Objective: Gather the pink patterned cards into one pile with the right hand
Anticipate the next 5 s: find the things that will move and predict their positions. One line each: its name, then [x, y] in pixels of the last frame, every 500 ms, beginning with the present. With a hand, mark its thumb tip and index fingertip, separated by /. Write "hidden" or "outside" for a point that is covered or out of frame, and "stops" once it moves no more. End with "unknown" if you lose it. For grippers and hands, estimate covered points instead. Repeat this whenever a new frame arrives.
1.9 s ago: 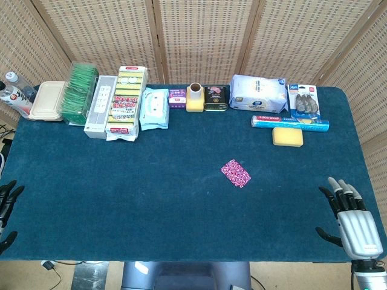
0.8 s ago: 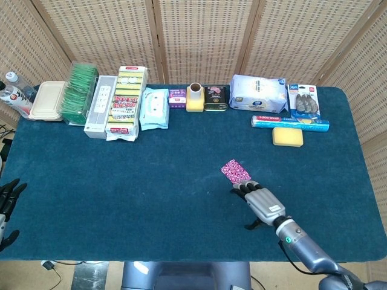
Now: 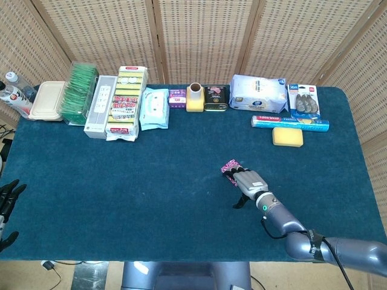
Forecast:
pink patterned card: [234, 172] [234, 172] [249, 167] [249, 167] [250, 166] [261, 162] stops
pink patterned card: [236, 173] [236, 173] [241, 170] [241, 170] [241, 170] [241, 170] [241, 170] [241, 170] [244, 178] stops
right robot hand: [234, 207]/[224, 173] [238, 208]/[228, 176] [252, 200]/[244, 168] [256, 196]/[252, 164] [253, 202]/[245, 170] [261, 197]/[256, 166] [252, 199]/[247, 166] [239, 205]/[232, 173] [245, 209]/[237, 176] [249, 212]/[239, 179] [249, 211]/[239, 178]

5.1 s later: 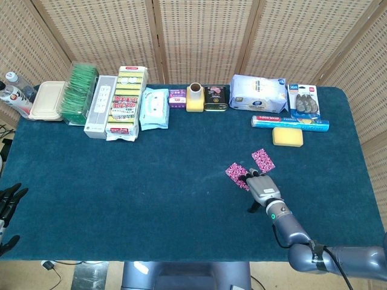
pink patterned card: [245, 179] [247, 183] [247, 190] [247, 191] [248, 192] [252, 198] [253, 204] stops
right robot hand: [249, 211]/[239, 178] [250, 213]/[240, 180] [254, 218]/[243, 186] [251, 218]/[241, 185] [251, 218]/[240, 186] [254, 223]/[244, 191] [252, 216]/[242, 184] [242, 191]/[244, 161] [237, 189]/[244, 160] [232, 187]/[240, 160] [234, 185]/[242, 159]

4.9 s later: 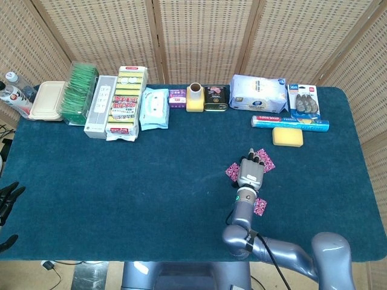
pink patterned card: [238, 175] [238, 175] [238, 175] [238, 176] [238, 176] [238, 176] [239, 176] [239, 177] [238, 178] [246, 181] [250, 184]
right robot hand: [233, 185]/[242, 159] [235, 184]/[244, 161] [234, 185]/[244, 162] [229, 183]/[242, 162] [229, 184]/[242, 162] [229, 183]/[242, 163] [233, 185]/[243, 164] [235, 188]/[241, 165] [235, 190]/[239, 166] [243, 193]/[248, 168] [247, 195]/[254, 171]

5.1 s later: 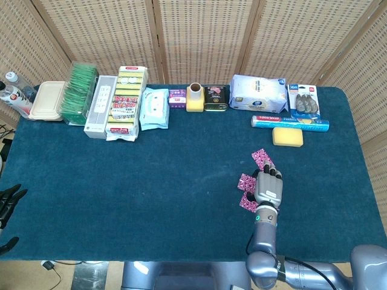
pink patterned card: [251, 184] [258, 191] [260, 197] [257, 201] [254, 203] stops
right robot hand: [248, 195]/[255, 172] [255, 202]/[262, 180] [257, 206]/[264, 185] [255, 211]/[262, 190] [254, 215]/[260, 193] [253, 216]/[258, 193] [252, 216]/[258, 193] [250, 215]/[257, 192] [249, 216]/[255, 191] [247, 217]/[254, 187] [246, 217]/[252, 186]

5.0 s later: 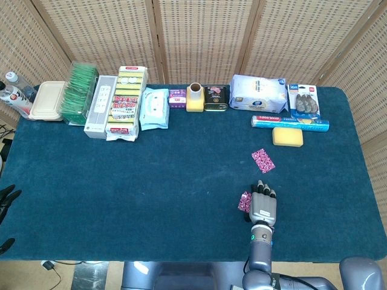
left robot hand: [13, 239]/[21, 191] [14, 239]/[21, 191] [14, 239]/[22, 191] [14, 239]/[22, 191] [15, 239]/[22, 191] [13, 239]/[20, 190] [12, 237]/[17, 188] [11, 237]/[17, 187] [10, 236]/[16, 186] stops
right robot hand: [246, 217]/[252, 186] [247, 214]/[255, 184] [248, 216]/[254, 185] [248, 215]/[254, 184] [242, 208]/[250, 177] [246, 187]/[255, 160] [249, 174]/[260, 150] [256, 174]/[270, 152] [257, 173]/[272, 155] [254, 171]/[270, 153] [252, 170]/[268, 152]

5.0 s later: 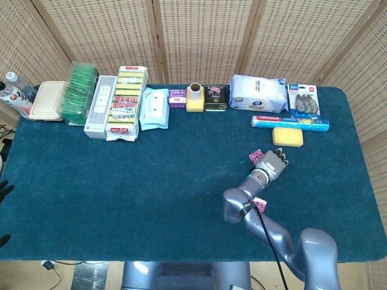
pink patterned card: [261, 161] [259, 162] [254, 162] [251, 163] [250, 173] [252, 182] [256, 191] [260, 198] [256, 202] stops
right robot hand: [252, 170]/[268, 152] [252, 172]/[266, 153] [249, 171]/[262, 152] [246, 172]/[257, 152] [248, 184]/[254, 162] [251, 193]/[256, 170] [255, 201]/[260, 177] [260, 209]/[264, 184] [258, 214]/[262, 190] [255, 216]/[257, 191] [255, 215]/[257, 191]

